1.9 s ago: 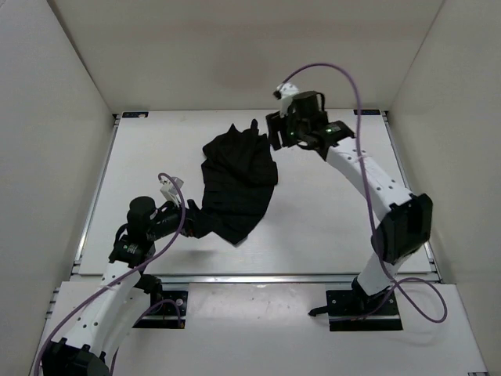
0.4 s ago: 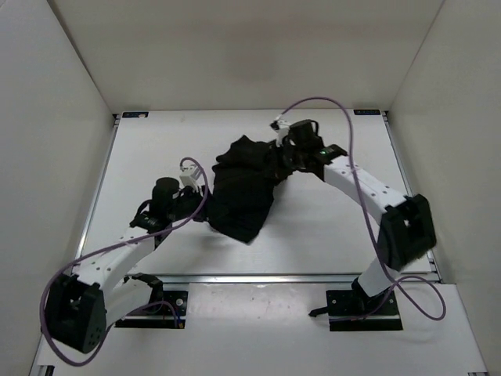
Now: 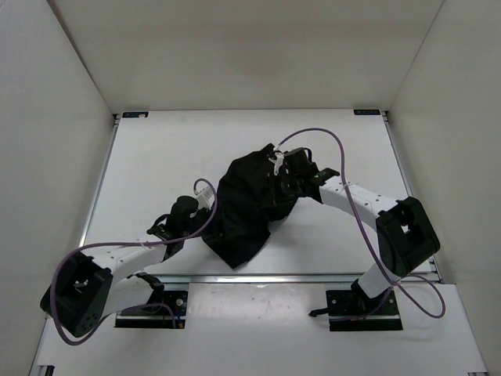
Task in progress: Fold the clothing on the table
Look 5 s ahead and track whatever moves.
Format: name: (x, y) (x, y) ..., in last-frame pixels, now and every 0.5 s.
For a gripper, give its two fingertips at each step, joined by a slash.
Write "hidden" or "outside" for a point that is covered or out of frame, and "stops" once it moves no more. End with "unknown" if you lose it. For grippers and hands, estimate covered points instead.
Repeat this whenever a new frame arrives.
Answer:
black pleated skirt: (250, 204) (251, 204) (253, 201) (256, 199) (257, 198) (257, 198) (255, 198) (253, 196) (247, 155) (244, 138) (247, 162)
robot's left gripper: (232, 236)/(246, 230) (234, 236)/(245, 229) (209, 210)/(214, 207) (206, 224)/(222, 216) (205, 233)/(221, 225) (208, 233)/(223, 224) (215, 232)/(228, 224) (214, 196)/(214, 196) (193, 105)/(193, 105) (194, 74)/(194, 74) (205, 235)/(218, 225)
robot's right gripper: (260, 206)/(260, 206) (260, 210)/(260, 210) (279, 221)/(281, 221) (277, 224)/(287, 222) (278, 232)/(286, 228) (279, 237)/(279, 237) (291, 229)/(291, 229) (300, 203)/(300, 203) (317, 124)/(317, 124) (306, 86)/(306, 86) (305, 218)/(311, 221)

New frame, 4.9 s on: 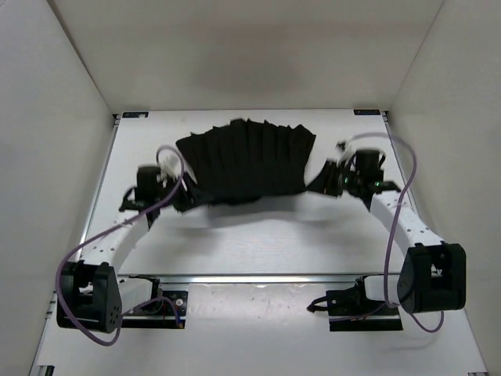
black pleated skirt: (247, 161) (246, 168) (245, 175) (248, 186) (253, 197) (258, 208) (257, 204) (257, 201) (257, 201) (262, 199) (279, 189)
robot's left gripper: (205, 202)/(215, 196) (198, 238)/(213, 229) (196, 229)/(211, 220) (204, 223)/(204, 223) (200, 225)/(200, 225) (200, 211)/(200, 211) (204, 185)/(210, 181) (190, 180)/(203, 170) (187, 227)/(203, 217) (197, 220)/(197, 220) (223, 214)/(223, 214)
robot's right gripper: (305, 189)/(307, 190) (303, 222)/(314, 225) (295, 215)/(305, 220) (300, 214)/(300, 214) (313, 232)/(313, 232) (317, 220)/(317, 220) (309, 183)/(311, 185) (317, 167)/(329, 175) (314, 212)/(328, 223) (310, 220)/(317, 226) (337, 192)/(337, 192)

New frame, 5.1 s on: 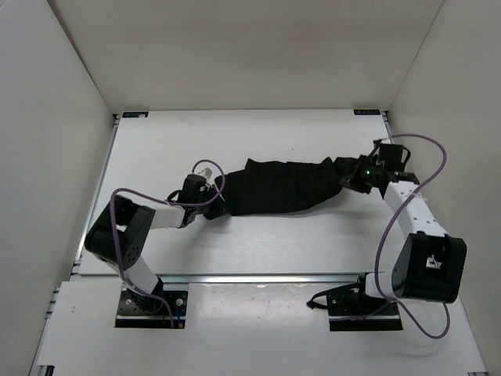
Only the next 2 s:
black pleated skirt: (283, 186) (268, 184) (258, 186) stops
robot's left gripper: (230, 211)/(230, 211) (235, 208)/(235, 208) (232, 210)/(232, 210) (211, 209)/(225, 198) (206, 216)/(222, 207)
robot's right gripper: (339, 183)/(339, 183) (268, 169)/(268, 169) (237, 205)/(237, 205) (243, 174)/(250, 170) (298, 174)/(307, 174)

